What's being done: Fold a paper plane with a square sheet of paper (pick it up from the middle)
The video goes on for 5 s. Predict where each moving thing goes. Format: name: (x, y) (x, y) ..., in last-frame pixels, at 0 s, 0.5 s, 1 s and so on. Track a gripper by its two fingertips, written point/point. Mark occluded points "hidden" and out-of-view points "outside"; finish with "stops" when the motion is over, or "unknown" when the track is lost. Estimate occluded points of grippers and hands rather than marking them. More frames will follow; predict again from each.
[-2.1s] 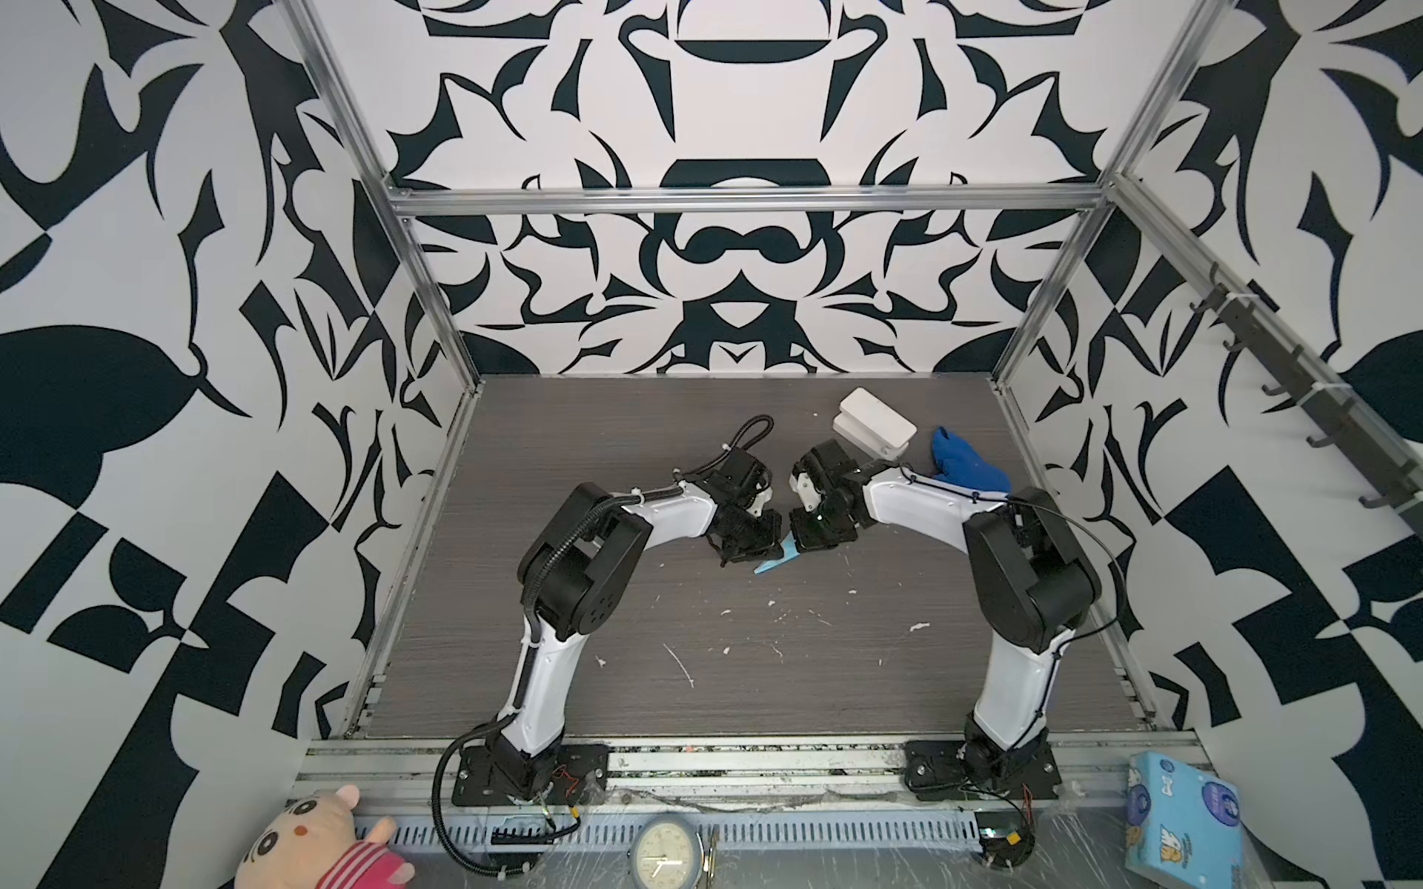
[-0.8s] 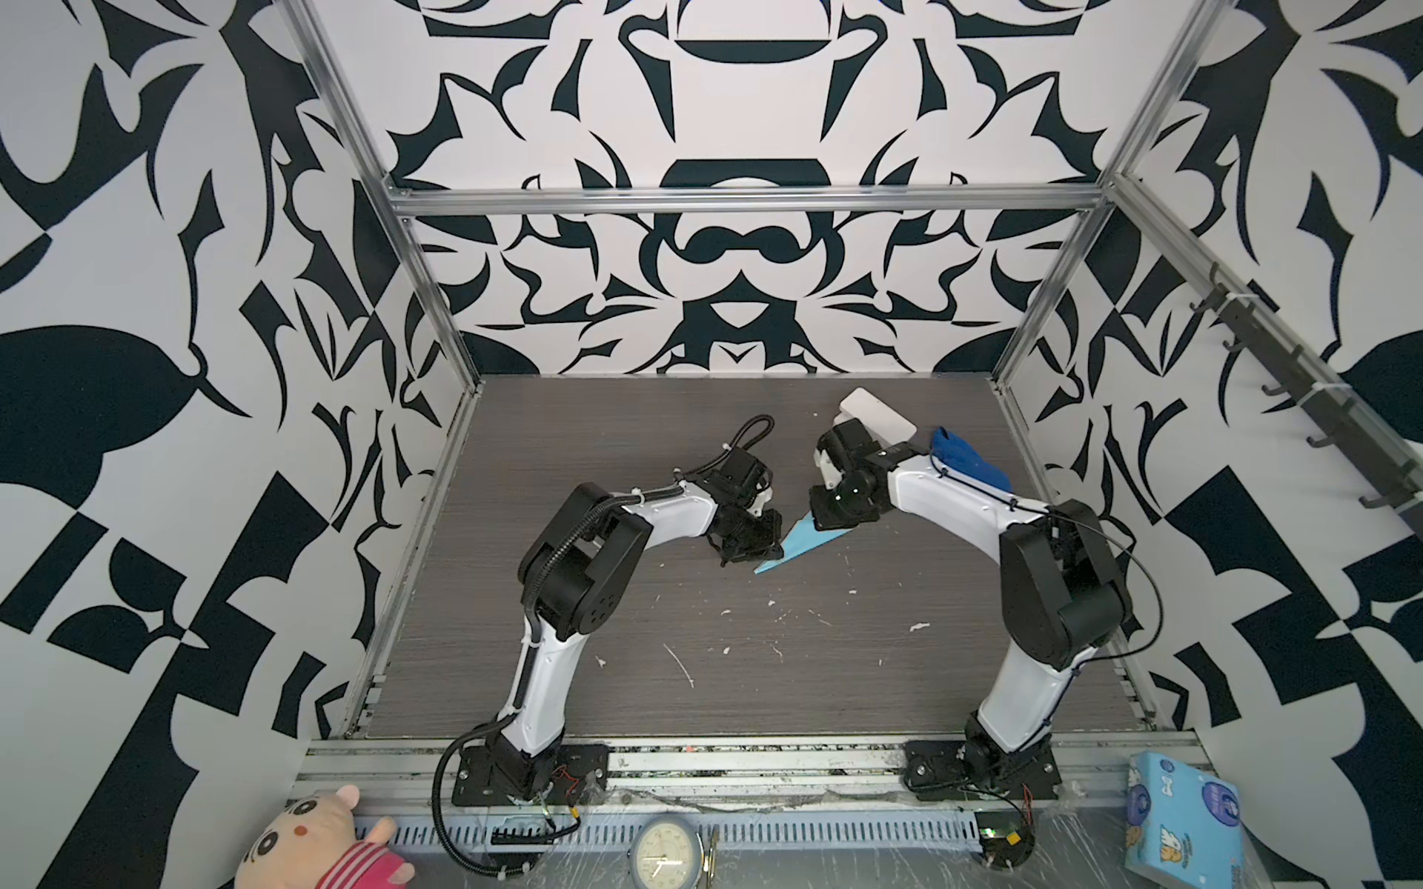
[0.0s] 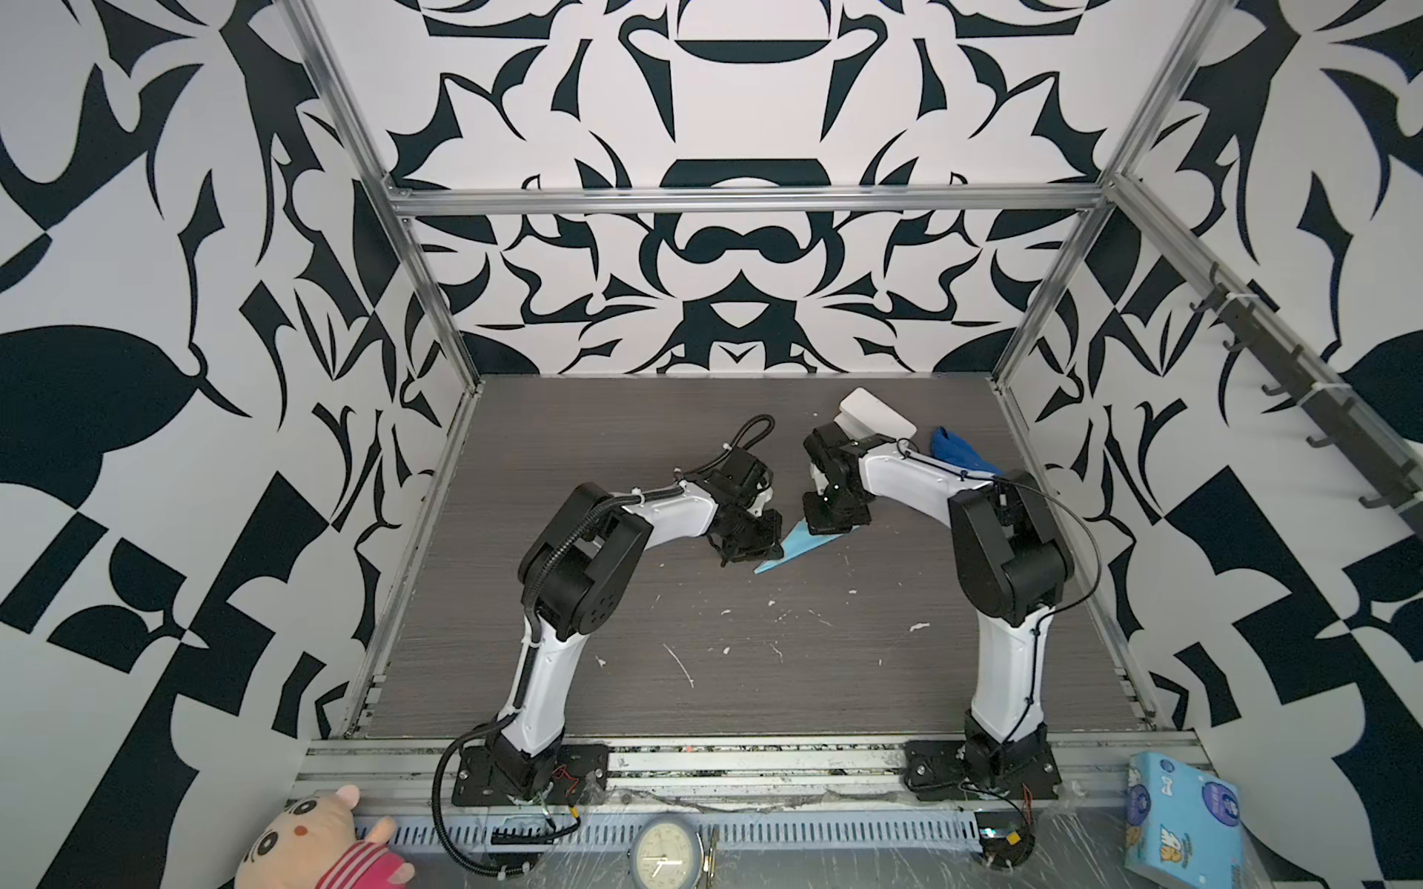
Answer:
robot's right gripper: (825, 531)/(825, 531) (847, 526)/(847, 526) (877, 519)/(877, 519) (798, 541)/(798, 541) stops

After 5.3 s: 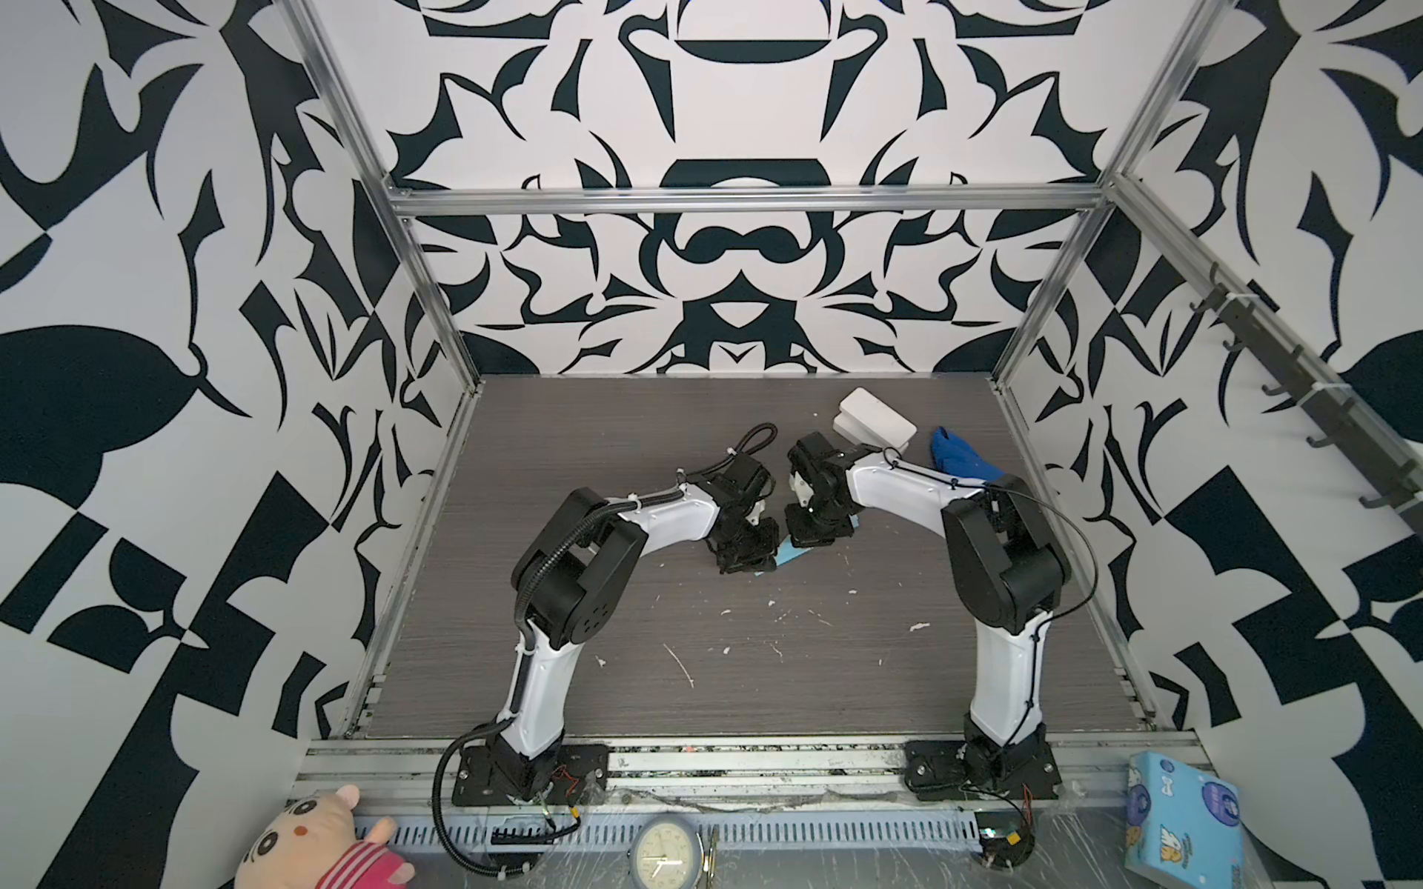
robot's right gripper: (804, 545)/(804, 545) (804, 545)/(804, 545) (804, 545)/(804, 545) (804, 545)/(804, 545) (804, 545)/(804, 545) (804, 545)/(804, 545) (804, 545)/(804, 545) (804, 545)/(804, 545) (803, 545)/(803, 545) (778, 545)/(778, 545) (776, 554)/(776, 554)

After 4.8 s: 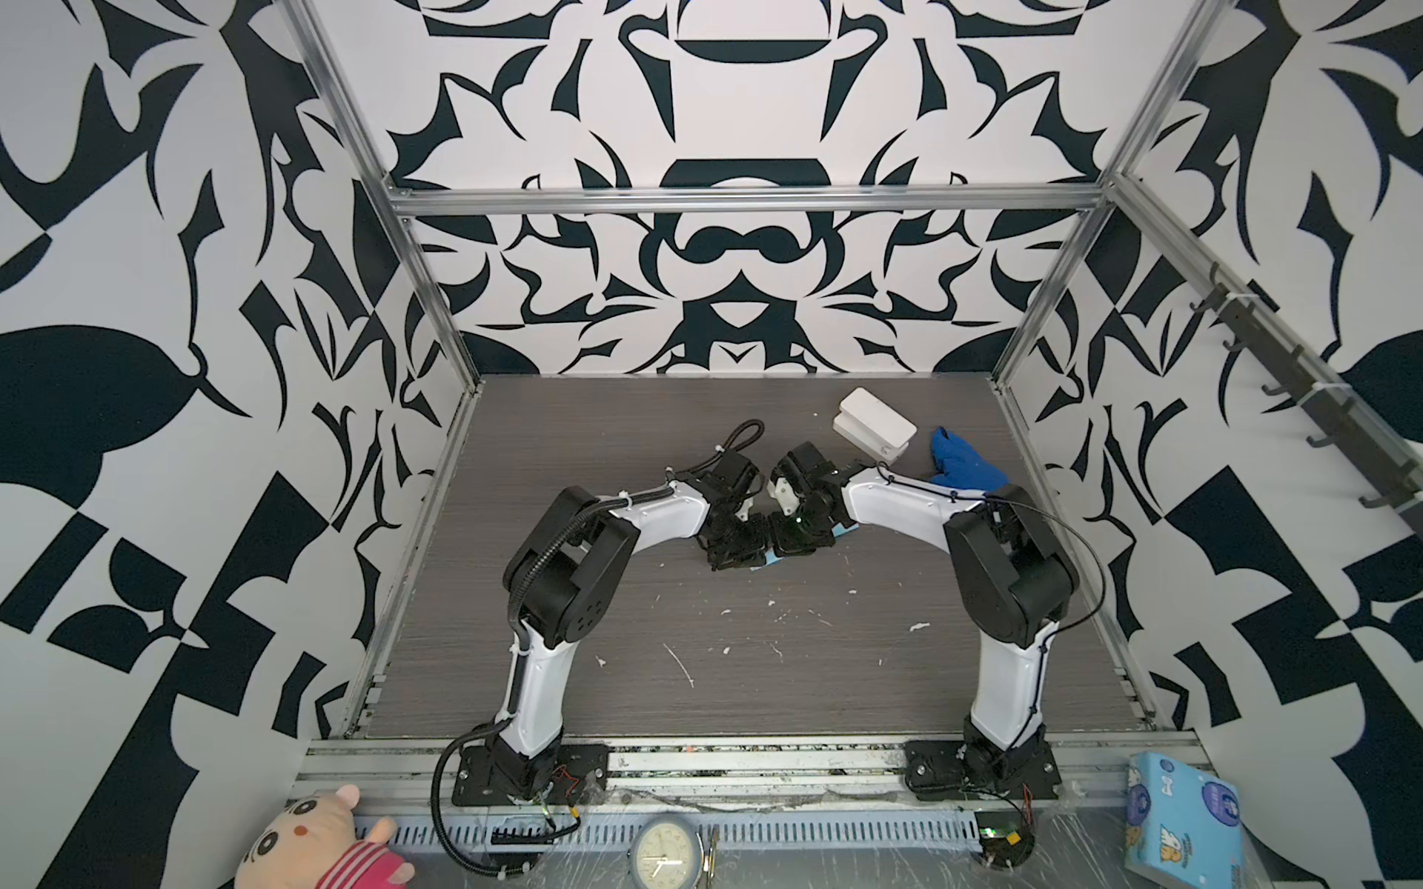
light blue paper plane: (812, 531) (812, 531) (812, 531) (812, 530) (812, 527) (812, 525) (811, 525) (806, 515) (787, 465) (769, 416) (769, 419)
robot's left gripper: (764, 564)/(765, 564) (764, 564)/(765, 564) (764, 564)/(764, 564) (764, 564)/(765, 564) (769, 527)/(789, 522) (686, 467)/(732, 454) (687, 463)/(731, 448) (691, 462)/(729, 442) (708, 441)/(736, 416) (758, 415)/(776, 397) (763, 404)/(774, 394)
robot's right gripper: (776, 553)/(776, 553) (773, 557)/(773, 557) (791, 549)/(791, 549) (846, 534)/(846, 534) (855, 519)/(864, 520) (838, 522)/(865, 535) (827, 512)/(843, 525) (821, 506)/(822, 506) (805, 418)/(805, 418) (784, 395)/(784, 395) (779, 402)/(779, 402)

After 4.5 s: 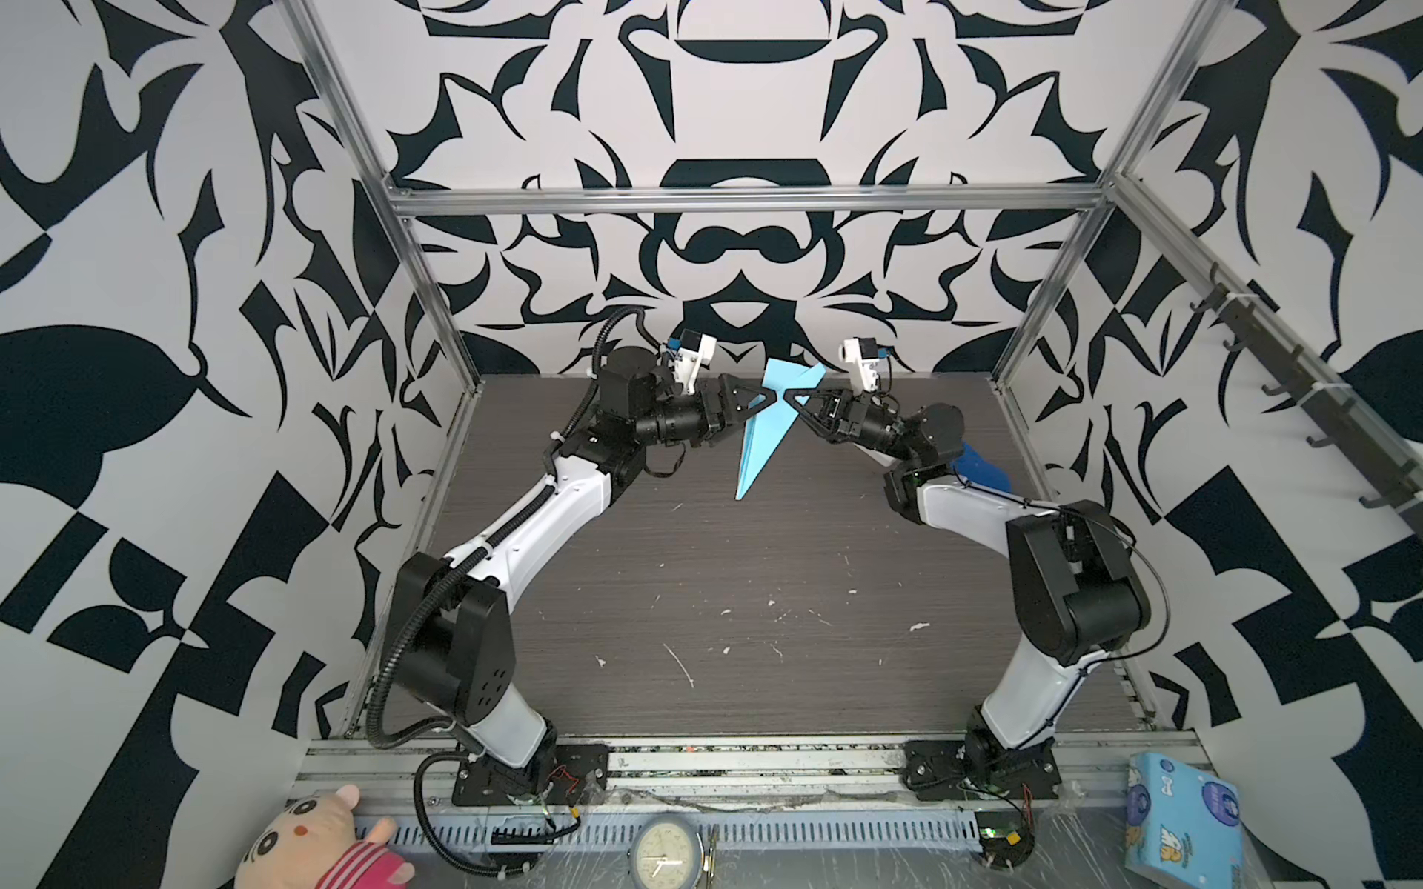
light blue paper plane: (769, 416) (769, 419) (769, 424) (762, 424) (712, 474) (711, 524) (714, 533) stops
robot's left gripper: (758, 415)/(776, 397) (763, 404)/(774, 394) (771, 399)/(777, 392) (772, 390)/(773, 390) (718, 432)/(718, 432) (716, 497)/(716, 496) (714, 494)/(715, 494) (715, 494)/(715, 494) (704, 504)/(728, 492) (700, 532)/(725, 520) (698, 549)/(724, 537)
robot's right gripper: (784, 395)/(784, 395) (779, 402)/(779, 402) (777, 405)/(777, 405) (774, 412)/(774, 412) (804, 449)/(817, 458) (765, 528)/(789, 531) (730, 528)/(753, 535) (731, 528)/(739, 531) (736, 530)/(736, 530) stops

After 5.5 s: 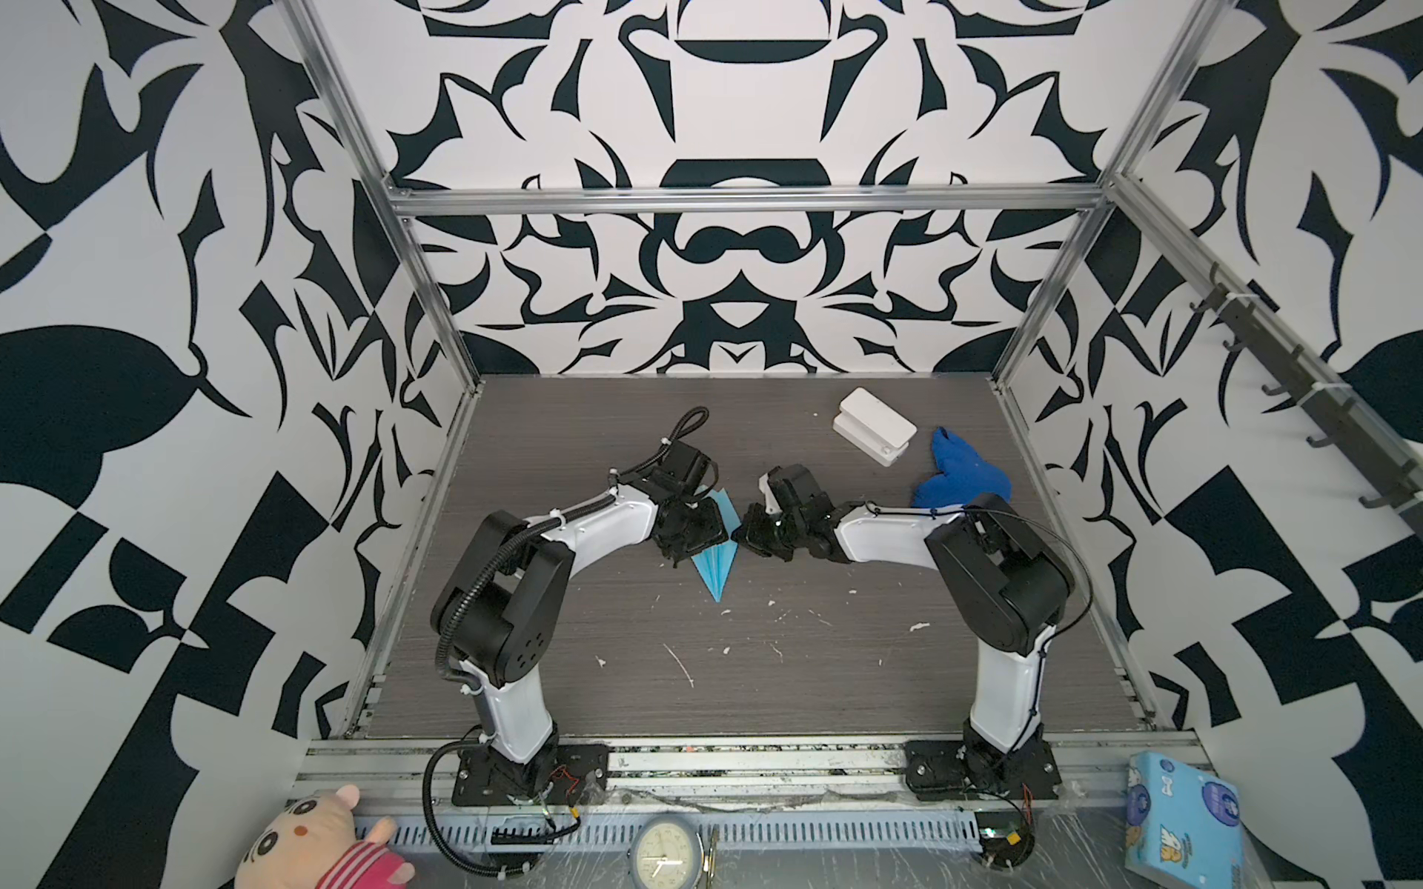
light blue paper plane: (714, 540) (714, 540) (714, 540) (713, 539) (711, 535) (706, 517) (700, 477) stops
robot's left gripper: (703, 549)/(728, 538) (704, 559)/(730, 550) (703, 559)/(718, 555) (709, 556)/(715, 554) (708, 556)/(716, 554) (716, 526)/(716, 526) (704, 480)/(706, 480) (700, 486)/(705, 486) (697, 486)/(707, 485) (663, 449)/(706, 444) (521, 486)/(583, 466)
robot's right gripper: (732, 538)/(732, 538) (731, 537)/(731, 537) (730, 535)/(730, 535) (733, 534)/(745, 542) (761, 521)/(775, 530) (788, 506)/(805, 515) (806, 516)/(823, 524) (808, 521)/(824, 529) (808, 522)/(825, 530) (846, 486)/(881, 500) (936, 469)/(986, 478)

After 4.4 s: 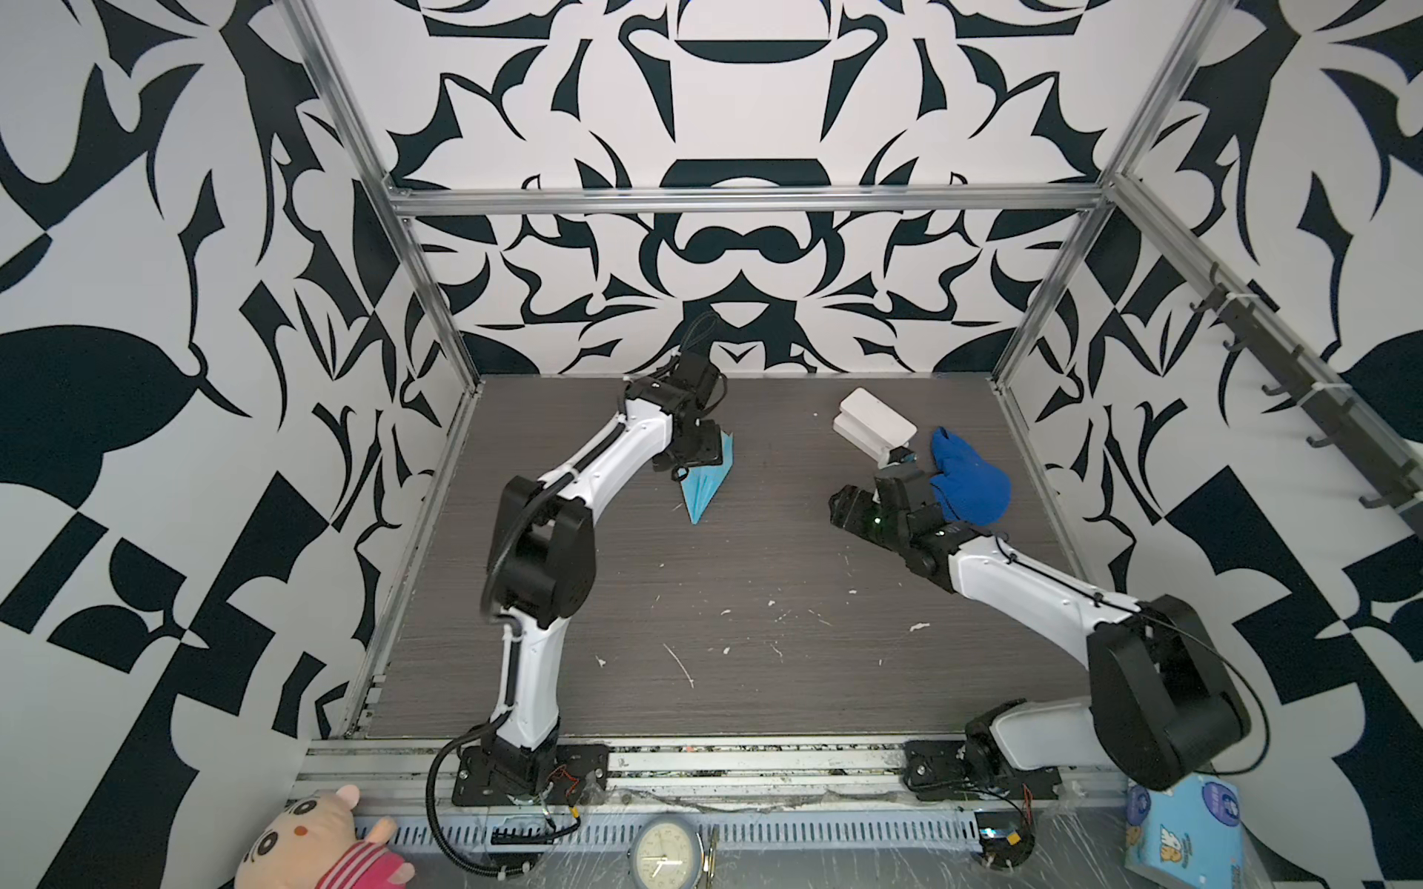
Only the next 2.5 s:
robot's left gripper: (675, 461)/(712, 457) (550, 463)/(612, 447) (472, 544)/(529, 517) (508, 521)/(564, 508) (511, 504)/(565, 493) (511, 508)/(565, 496)
robot's right gripper: (832, 500)/(864, 514) (924, 449)/(974, 459) (940, 518)/(988, 527) (912, 520)/(955, 524) (898, 508)/(950, 509) (894, 510)/(947, 511)

